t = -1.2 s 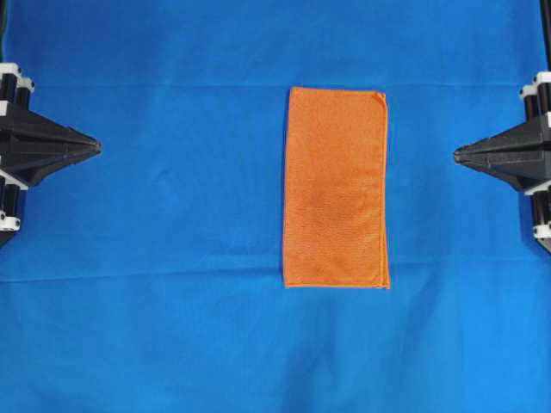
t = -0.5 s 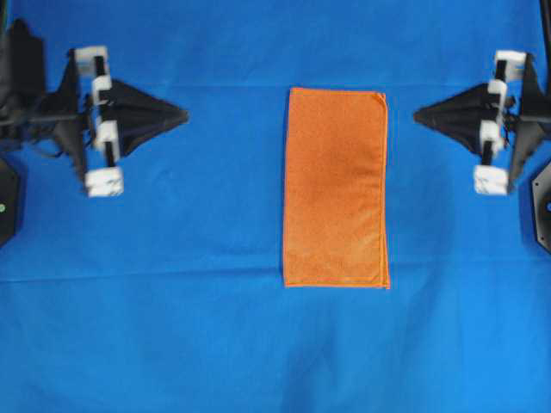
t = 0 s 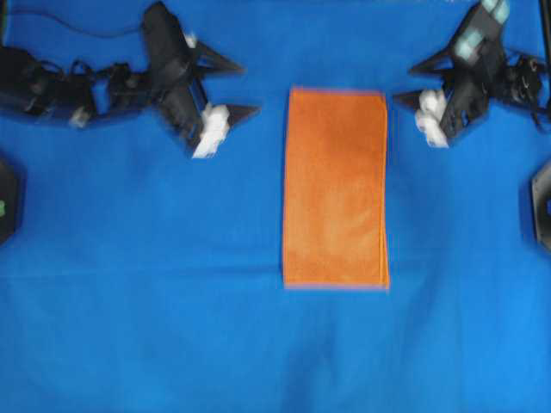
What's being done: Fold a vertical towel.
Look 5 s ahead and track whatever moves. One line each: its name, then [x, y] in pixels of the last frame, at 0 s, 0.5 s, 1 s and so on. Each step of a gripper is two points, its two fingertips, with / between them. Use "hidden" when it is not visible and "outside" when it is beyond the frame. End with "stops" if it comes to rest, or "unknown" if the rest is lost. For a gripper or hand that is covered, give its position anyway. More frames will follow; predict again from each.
orange towel: [336, 188] [336, 188] [335, 185] [335, 177] [336, 162] [337, 148] [337, 165] [336, 185] [335, 191] stops
robot's left gripper: [246, 64]/[264, 110] [279, 67]/[298, 107] [292, 85]/[302, 106] [297, 96]/[300, 103] [295, 64]/[299, 71] [300, 61]/[303, 68] [296, 106]/[298, 114] [290, 176]/[291, 184] [289, 201]/[289, 210] [292, 195]/[293, 224] [298, 208]/[296, 256]
robot's right gripper: [388, 100]/[413, 61] [370, 109]/[394, 73] [371, 105]/[386, 83] [375, 100]/[383, 88] [378, 64]/[387, 51] [381, 53]/[390, 39] [389, 97]/[396, 82] [389, 173]/[393, 158] [378, 202]/[382, 187] [376, 202]/[380, 187] [374, 228]/[382, 180]

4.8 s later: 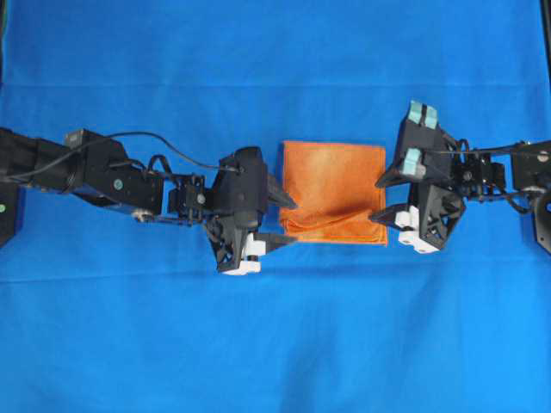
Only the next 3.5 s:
robot's left gripper: [297, 202]/[297, 242] [293, 204]/[289, 257] [252, 178]/[245, 239] [143, 151]/[133, 215] [73, 156]/[61, 215] stops
robot's right gripper: [370, 226]/[381, 177] [384, 221]/[389, 170] [431, 194]/[431, 132] [491, 177]/[492, 113] [491, 192]/[492, 135] stops

